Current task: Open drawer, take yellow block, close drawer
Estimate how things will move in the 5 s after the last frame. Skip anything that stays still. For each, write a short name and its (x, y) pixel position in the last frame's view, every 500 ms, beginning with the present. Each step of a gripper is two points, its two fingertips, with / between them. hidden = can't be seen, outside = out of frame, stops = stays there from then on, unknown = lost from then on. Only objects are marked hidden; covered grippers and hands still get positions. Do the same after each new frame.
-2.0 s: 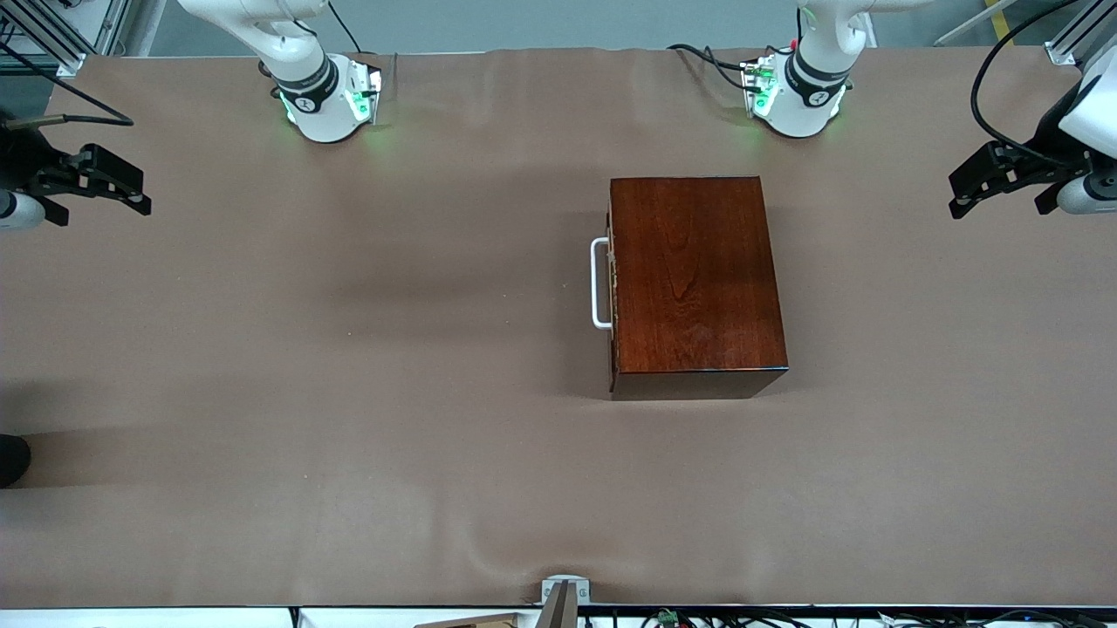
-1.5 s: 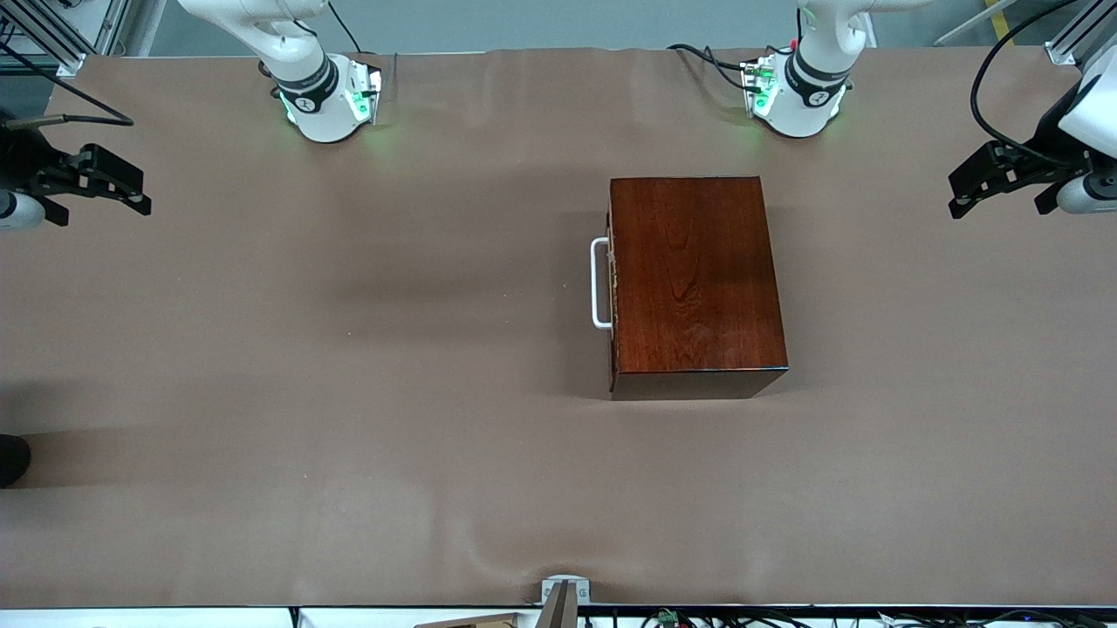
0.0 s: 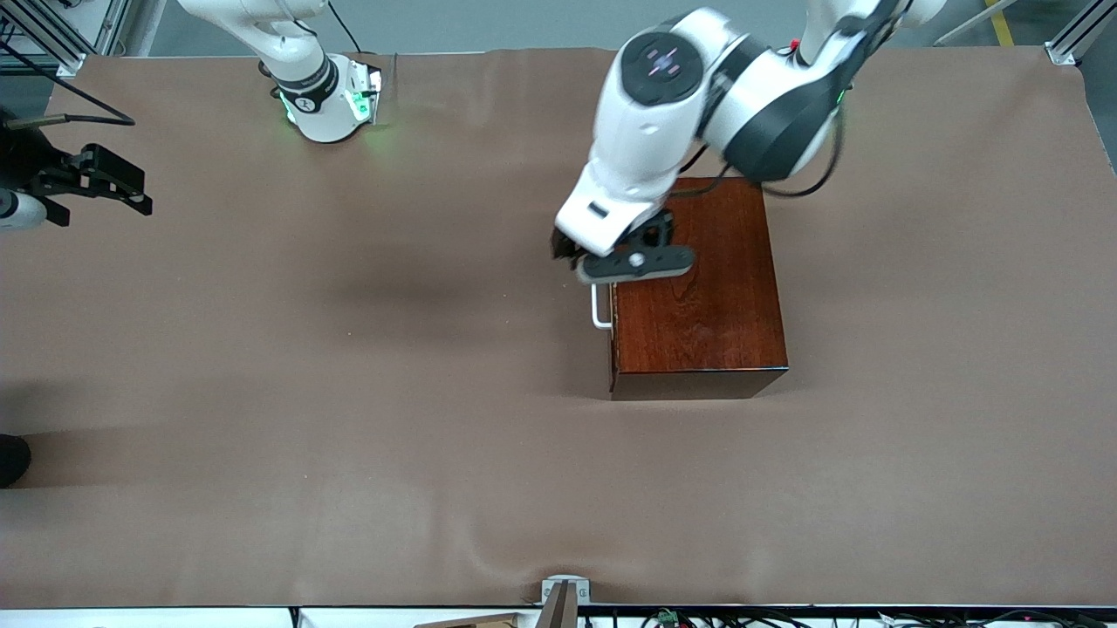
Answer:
wooden drawer with white handle: (681, 284) (681, 284) (681, 284) (678, 284) (671, 284) (665, 284) (652, 284) (640, 284) (634, 284) stops
yellow block: hidden hidden hidden hidden hidden hidden (607, 262) (600, 262) (594, 262) (585, 262) (585, 262)
robot's left gripper: (573, 265)/(634, 259) (537, 296)/(590, 286) (554, 299)/(602, 287) (556, 299)/(602, 289) (545, 301)/(591, 290) (533, 304)/(579, 291) (520, 306)/(567, 291) (509, 309)/(555, 291) (505, 310)/(551, 291) (496, 309)/(541, 291) (492, 303)/(540, 290)
robot's right gripper: (71, 219)/(148, 209) (71, 219)/(148, 209) (72, 219)/(148, 209) (72, 219)/(149, 209) (72, 219)/(149, 208) (73, 219)/(150, 208) (67, 219)/(144, 209) (57, 217)/(133, 209) (54, 207)/(128, 201) (55, 206)/(128, 201) (48, 211)/(120, 208)

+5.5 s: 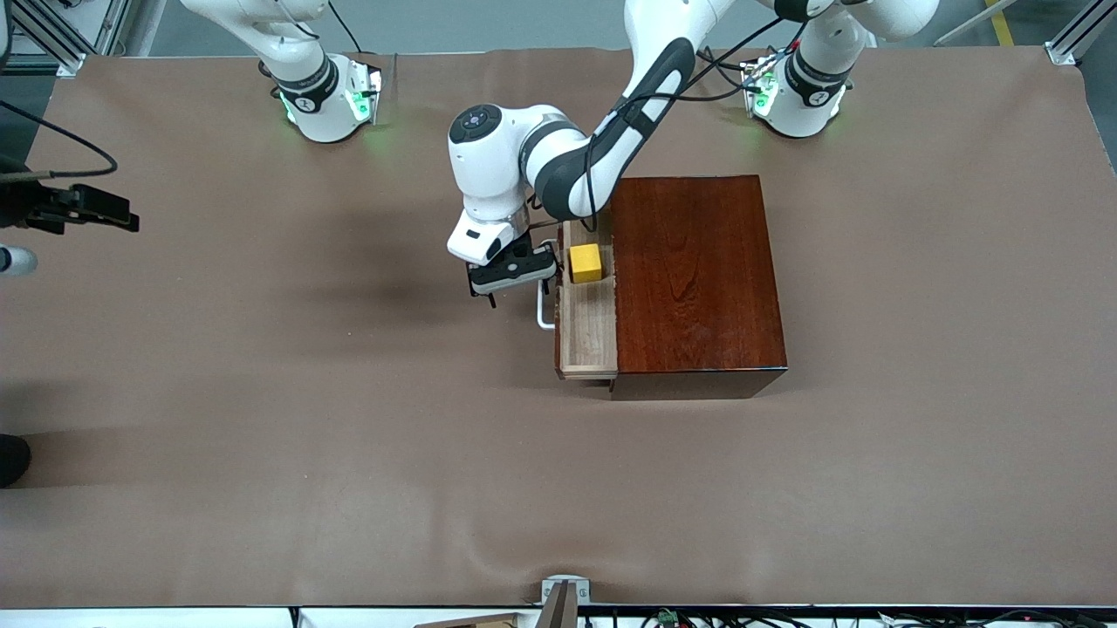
wooden drawer with white handle: (627, 284) (627, 284) (627, 284) (609, 284) (596, 284) stops
yellow block: (585, 262) (585, 262) (585, 262) (573, 260) (563, 260) stops
robot's left gripper: (492, 303)/(540, 290) (492, 303)/(540, 290) (496, 305)/(544, 292) (467, 292)/(516, 288) (462, 290)/(512, 288) (464, 288)/(517, 284) (556, 280)/(618, 269) (703, 288)/(774, 268) (830, 275)/(906, 257) (945, 276)/(1022, 264) (976, 250)/(1055, 240)
robot's right gripper: (66, 226)/(135, 224) (100, 222)/(168, 227) (111, 216)/(178, 223) (113, 214)/(180, 222) (142, 209)/(204, 224) (179, 200)/(234, 227) (232, 193)/(281, 229) (315, 192)/(356, 239) (375, 199)/(407, 249) (444, 203)/(467, 255) (488, 207)/(502, 259)

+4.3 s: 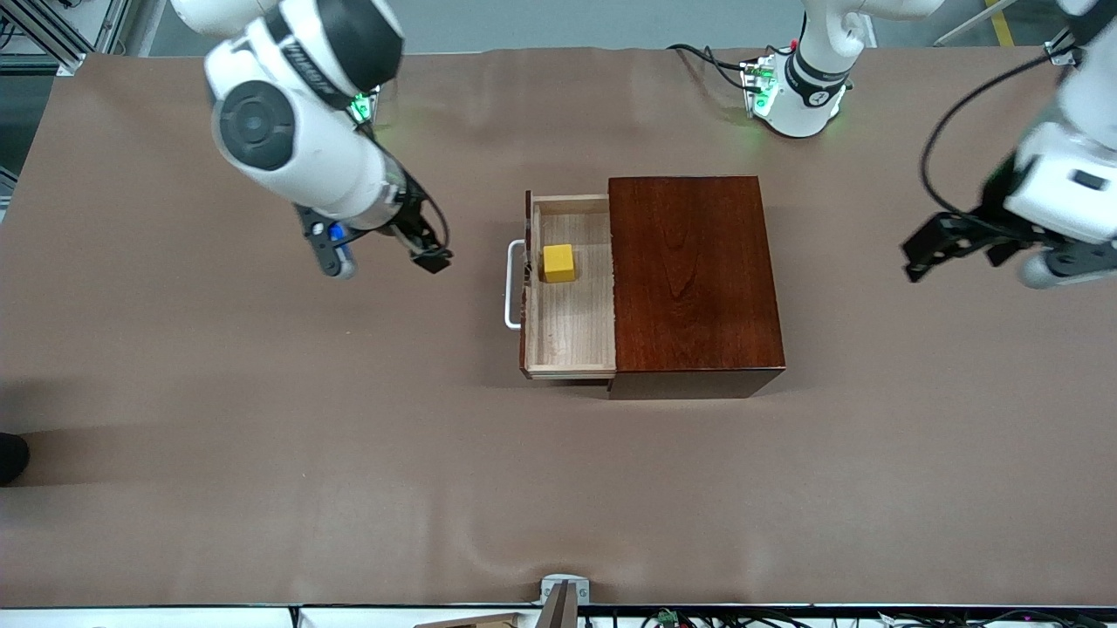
yellow block: (558, 262) (558, 262) (558, 262) (558, 262) (558, 262) (558, 262) (558, 262) (558, 263) (548, 270) (520, 284) (478, 296)
robot's left gripper: (913, 276)/(989, 261) (972, 255)/(1051, 244) (970, 242)/(1049, 233) (968, 239)/(1044, 231) (966, 238)/(1042, 230) (975, 238)/(1051, 229) stops
robot's right gripper: (422, 203)/(447, 255) (475, 204)/(492, 256) (509, 212)/(518, 264) (545, 220)/(550, 269) (552, 228)/(557, 275) (557, 236)/(562, 282) (558, 248)/(561, 275) (564, 250)/(566, 278) (546, 259)/(544, 289) (519, 271)/(520, 302) (475, 286)/(480, 318)

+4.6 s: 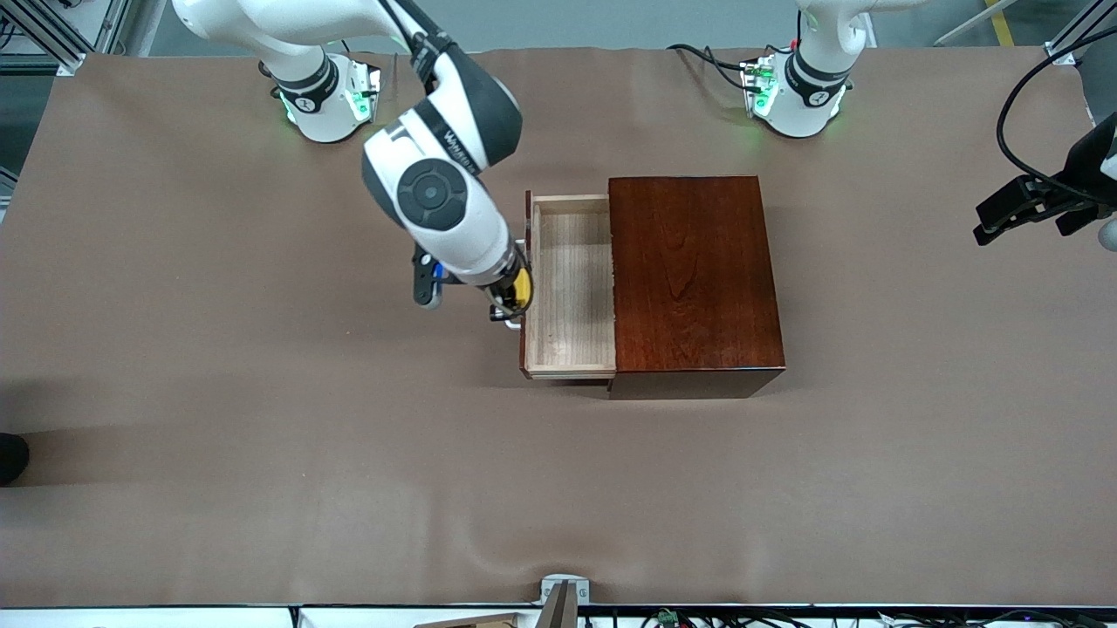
yellow block: (517, 286) (473, 298) (429, 309) (386, 321) (349, 316) (310, 315) (269, 316) (234, 317) (239, 319) (246, 321) (252, 322)
robot's left gripper: (981, 239)/(1058, 229) (980, 239)/(1056, 230) (975, 239)/(1052, 230) (970, 240)/(1046, 232) (959, 241)/(1035, 234) (955, 241)/(1031, 234) (939, 243)/(1014, 238) (952, 244)/(1028, 238) (833, 234)/(906, 233) (624, 254)/(685, 239) (515, 281)/(564, 258)
robot's right gripper: (514, 273)/(515, 305) (470, 288)/(476, 320) (420, 307)/(434, 334) (370, 313)/(391, 335) (329, 309)/(352, 327) (292, 306)/(317, 319) (246, 311)/(272, 318) (218, 314)/(243, 318) (237, 318)/(261, 322) (232, 318)/(265, 323) (220, 313)/(262, 321)

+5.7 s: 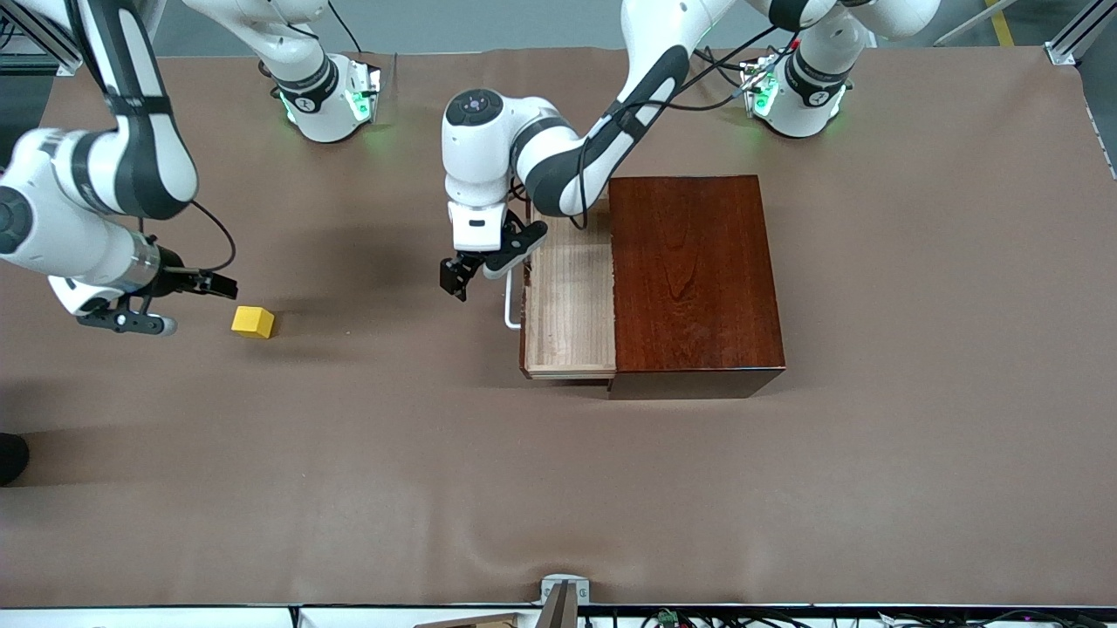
wooden drawer with white handle: (593, 284) (598, 286) (640, 285) (672, 284) stops
robot's left gripper: (461, 297)/(496, 270) (471, 310)/(502, 280) (518, 320)/(545, 283) (560, 324)/(584, 284) (550, 328)/(577, 289) (562, 305)/(610, 270) (715, 281)/(781, 253) (856, 271)/(929, 247) (920, 246)/(998, 227) (934, 209)/(1007, 199) (930, 192)/(1002, 182)
robot's right gripper: (181, 286)/(230, 293) (139, 266)/(196, 272) (113, 223)/(176, 227) (82, 191)/(149, 195) (47, 181)/(119, 185) (29, 207)/(104, 210) (31, 211)/(107, 213) (44, 202)/(118, 204) stops

